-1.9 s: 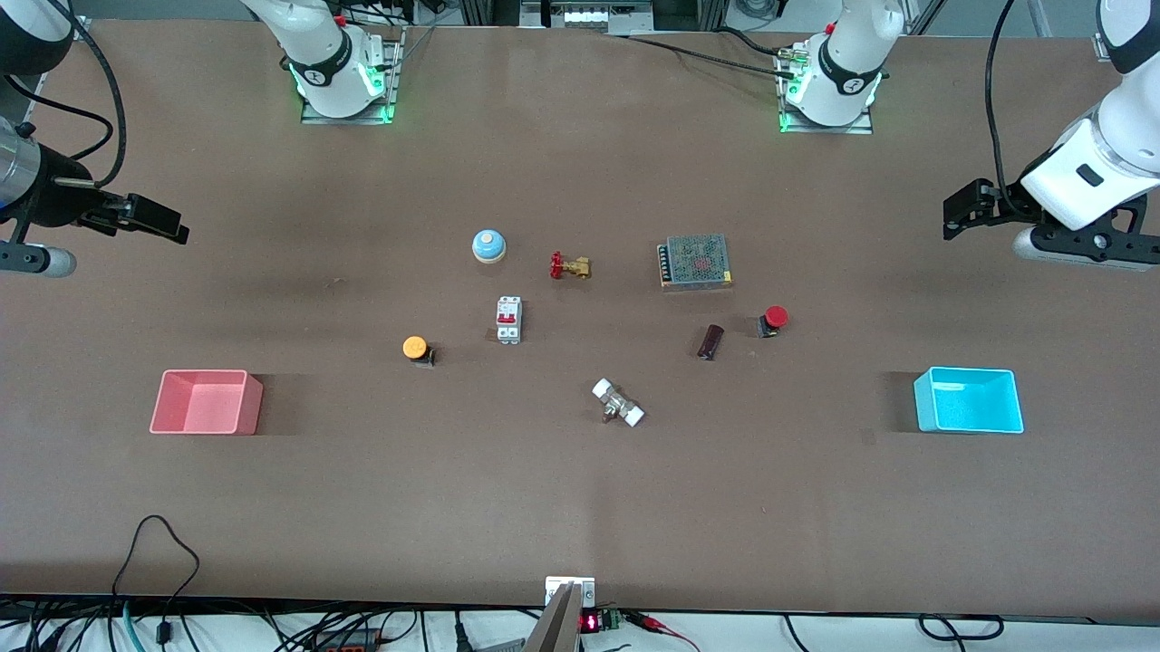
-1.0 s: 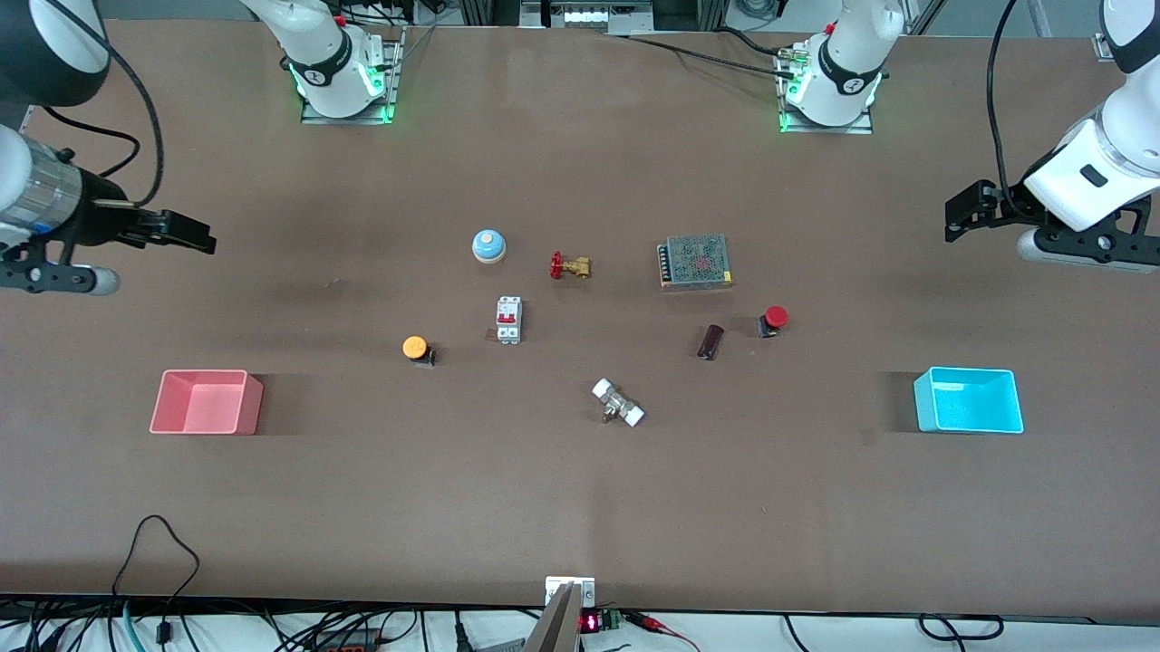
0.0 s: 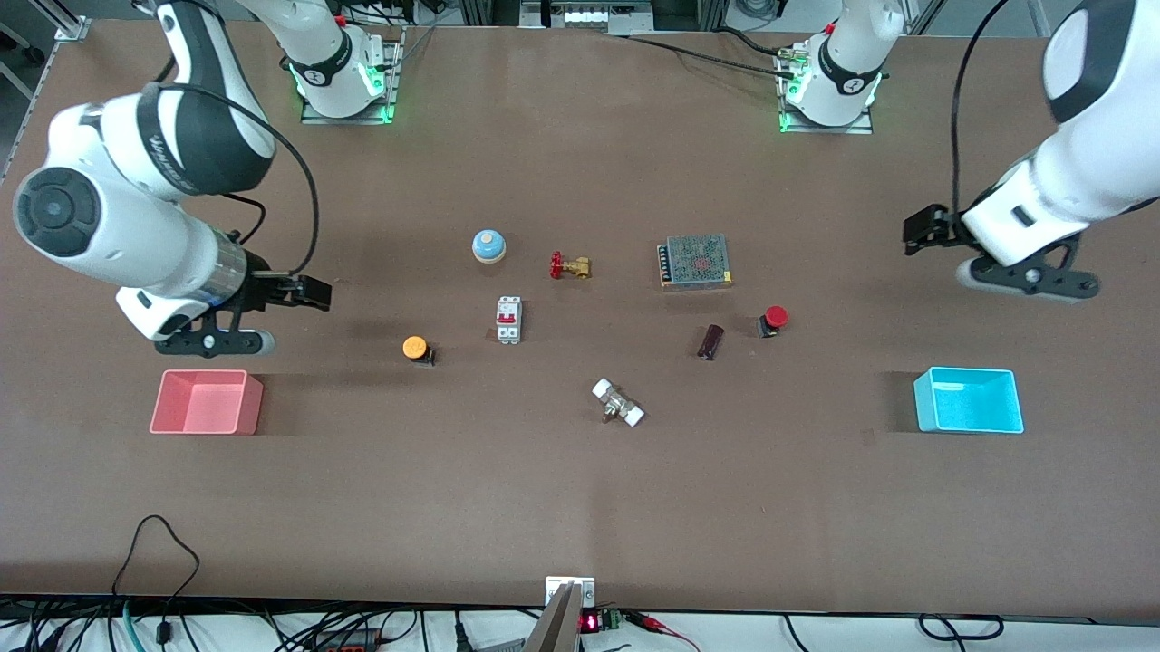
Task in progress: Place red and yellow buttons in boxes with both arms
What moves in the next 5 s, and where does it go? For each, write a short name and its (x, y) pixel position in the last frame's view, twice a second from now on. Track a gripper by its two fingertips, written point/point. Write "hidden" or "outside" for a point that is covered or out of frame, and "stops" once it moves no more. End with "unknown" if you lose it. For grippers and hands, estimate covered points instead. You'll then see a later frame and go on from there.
yellow push button: (419, 350) (419, 350) (419, 350) (419, 350) (419, 350) (419, 350) (419, 350) (419, 350) (408, 353) (326, 358) (244, 362)
red push button: (772, 321) (772, 321) (772, 321) hidden hidden hidden hidden hidden (833, 326) (886, 354) (939, 381)
robot's left gripper: (909, 249)/(977, 260) (813, 293)/(872, 300) (772, 325)/(825, 328) (750, 322)/(798, 322) (747, 319)/(793, 318) (744, 321)/(790, 320) (753, 323)/(777, 323) (762, 327)/(781, 326) (831, 331)/(853, 329) (936, 374)/(958, 374) (971, 403)/(993, 404)
robot's right gripper: (265, 305)/(324, 305) (322, 334)/(375, 335) (368, 354)/(417, 356) (386, 359)/(434, 360) (389, 360)/(437, 361) (400, 355)/(447, 355) (406, 354)/(444, 354) (415, 355)/(436, 355) (393, 361)/(415, 360) (266, 339)/(292, 337) (206, 354)/(231, 354)

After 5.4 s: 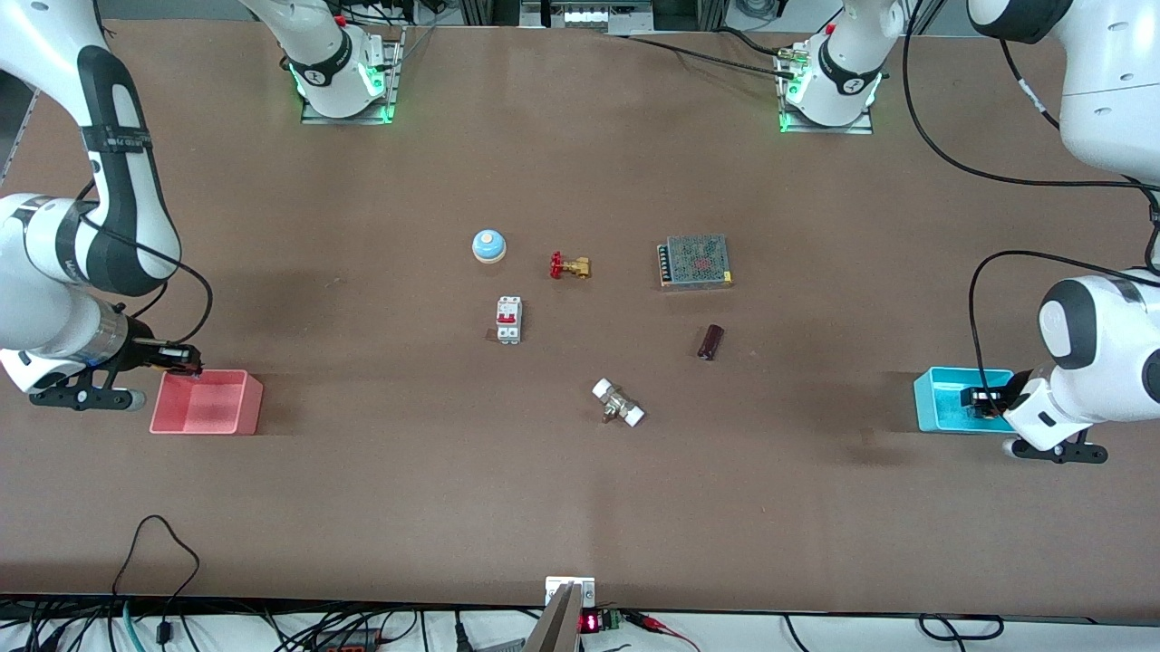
yellow push button: (179, 366) (192, 375) (204, 384) (212, 389) stops
robot's left gripper: (969, 402)/(990, 403) (956, 405)/(976, 406) (950, 404)/(970, 405) (947, 405)/(967, 406) (937, 404)/(985, 406) (955, 384)/(1007, 386) (978, 356)/(1036, 361) (938, 311)/(1004, 318) (972, 271)/(1048, 277) (950, 239)/(1021, 244) (950, 238)/(1022, 243)
robot's right gripper: (172, 365)/(197, 366) (188, 380)/(210, 382) (198, 391)/(220, 394) (202, 394)/(225, 397) (185, 393)/(233, 399) (153, 356)/(207, 360) (100, 264)/(166, 263) (106, 236)/(172, 235) (106, 237)/(172, 237) (107, 239)/(173, 238) (102, 250)/(168, 250)

